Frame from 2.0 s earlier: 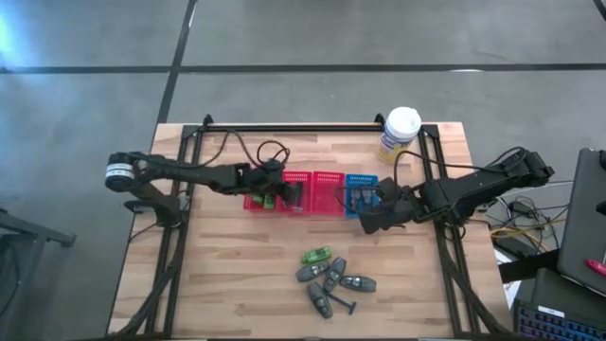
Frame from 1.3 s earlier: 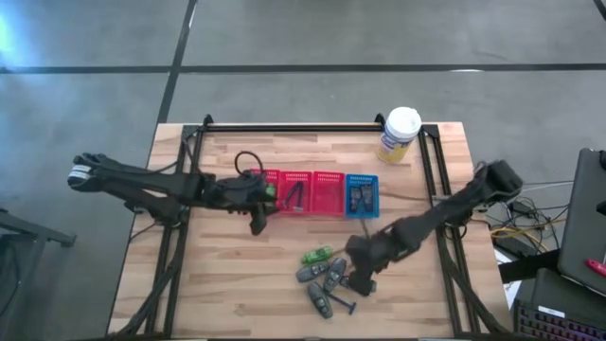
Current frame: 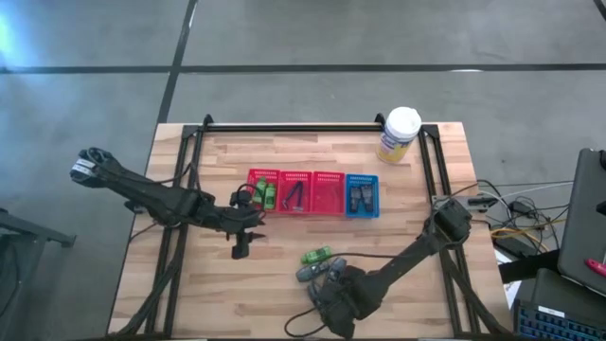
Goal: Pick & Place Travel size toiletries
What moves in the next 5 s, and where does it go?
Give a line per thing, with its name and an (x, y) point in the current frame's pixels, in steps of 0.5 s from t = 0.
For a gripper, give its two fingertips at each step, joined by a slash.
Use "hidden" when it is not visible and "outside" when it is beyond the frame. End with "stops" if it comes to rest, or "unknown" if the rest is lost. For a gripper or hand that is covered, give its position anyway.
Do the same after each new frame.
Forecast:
dark blue razor: hidden hidden hidden (299, 235) (300, 233) (300, 229) (297, 225) (297, 225) (294, 215) (291, 201) (291, 191)
robot's left gripper: (265, 225)/(265, 236) (266, 222)/(266, 233) (263, 221)/(261, 232) (276, 225)/(271, 235) (297, 215)/(293, 224) (297, 220)/(296, 223) (298, 220)/(295, 225) (297, 222)/(295, 225) (293, 216)/(292, 218) (281, 202)/(282, 205) (284, 200)/(286, 200)
robot's right gripper: (339, 311)/(344, 295) (343, 305)/(344, 300) (332, 289)/(332, 288) (305, 248)/(306, 247) (304, 239)/(305, 238) (303, 237)/(304, 236) (303, 233)/(303, 232) (303, 233)/(303, 232) (300, 231)/(306, 224) (326, 176)/(345, 166) (325, 179)/(343, 169)

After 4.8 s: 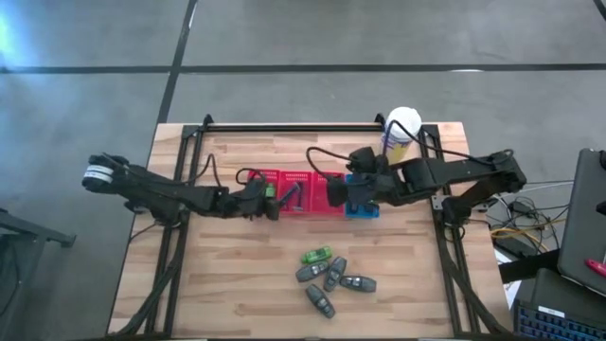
robot's left gripper: (282, 202)/(284, 203) (291, 195)/(292, 195) (290, 191)/(295, 192) (288, 201)/(289, 208) (288, 188)/(286, 202) (295, 195)/(292, 206) (294, 201)/(293, 205) (295, 198)/(295, 200) (298, 189)/(299, 191) (299, 189)/(302, 190) (300, 191)/(306, 192)
robot's right gripper: (327, 176)/(346, 167) (324, 179)/(344, 169) (326, 179)/(345, 169) (331, 185)/(347, 175) (331, 186)/(350, 176) (332, 186)/(350, 176) (334, 186)/(350, 176) (334, 188)/(352, 177) (335, 182)/(352, 175) (341, 170)/(359, 164) (340, 171)/(360, 164)

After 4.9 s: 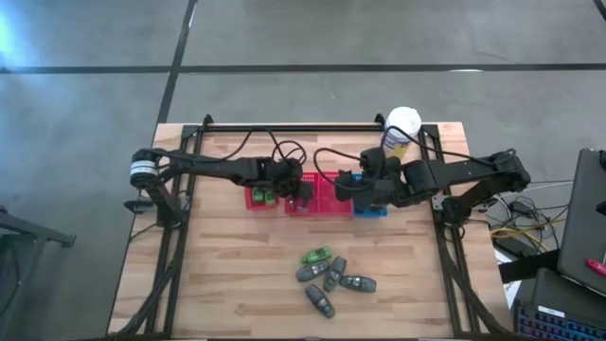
robot's left gripper: (297, 190)/(303, 191) (301, 192)/(305, 197) (296, 191)/(297, 201) (264, 178)/(266, 187) (239, 174)/(243, 181) stops
robot's right gripper: (340, 171)/(360, 164) (342, 171)/(359, 165) (342, 173)/(359, 166) (330, 211)/(338, 193) (306, 200)/(306, 187) (298, 202)/(297, 193) (301, 202)/(300, 198) (303, 198)/(302, 196) (299, 189)/(298, 187) (304, 184)/(303, 181) (304, 184)/(303, 183)

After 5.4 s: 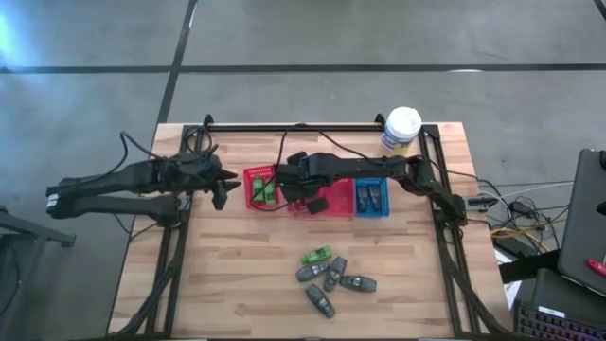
red plastic basket: (261, 188) (261, 188) (261, 188) (262, 188) (263, 194) (265, 194) (268, 195) (270, 195) stops
robot's left gripper: (237, 176)/(240, 183) (231, 164)/(237, 171) (239, 154)/(241, 155) (252, 164)/(253, 164) (264, 169)/(264, 170) (238, 165)/(238, 165) (240, 188)/(240, 188) (253, 183)/(253, 183) (244, 202)/(244, 202) (249, 204)/(249, 205) (252, 194)/(252, 194)
robot's right gripper: (304, 187)/(304, 185) (300, 190)/(300, 190) (308, 187)/(308, 187) (321, 187)/(321, 187) (324, 182)/(324, 182) (323, 182)/(323, 182) (321, 180)/(321, 180) (321, 180)/(321, 180) (323, 181)/(323, 181) (325, 188)/(325, 188) (333, 218)/(333, 218)

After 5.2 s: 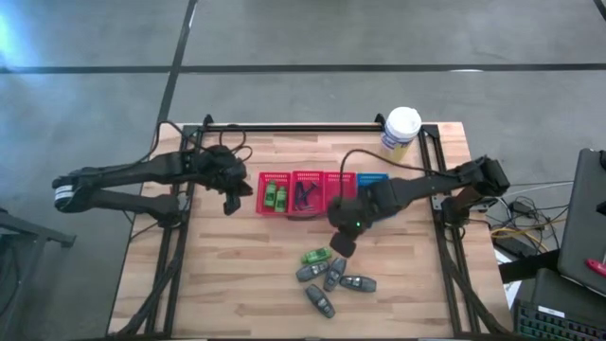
robot's left gripper: (252, 190)/(252, 193) (255, 192)/(255, 203) (257, 195)/(256, 206) (257, 195)/(258, 205) stops
robot's right gripper: (342, 233)/(342, 233) (336, 274)/(337, 273) (365, 302)/(372, 286) (370, 300)/(372, 276) (368, 295)/(370, 271) (361, 295)/(364, 272) (356, 294)/(359, 271) (357, 291)/(361, 273) (359, 281)/(363, 268) (341, 208)/(353, 202) (331, 192)/(345, 188)

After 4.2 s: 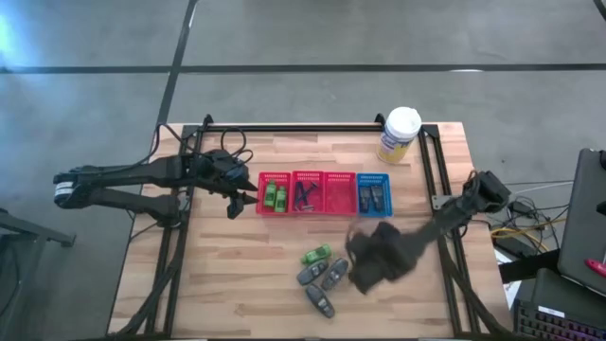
gray toiletry bottle: (334, 274) (334, 274) (334, 274) (334, 274) hidden hidden hidden hidden hidden (346, 195) (346, 195)
robot's left gripper: (257, 190)/(259, 201) (257, 190)/(259, 201) (257, 190)/(259, 201) (257, 190)/(259, 201) (257, 190)/(258, 201) (257, 190)/(258, 201) (258, 190)/(259, 201) (257, 191)/(259, 201) (264, 212)/(262, 223) (288, 264)/(280, 275) (319, 300)/(306, 315)
robot's right gripper: (358, 256)/(365, 245) (341, 196)/(353, 192) (333, 199)/(349, 191) (354, 271)/(348, 252) (344, 277)/(336, 257) (342, 281)/(337, 269) (342, 240)/(347, 228) (336, 200)/(349, 198) (332, 235)/(343, 223) (364, 262)/(380, 251) (385, 284)/(402, 275)

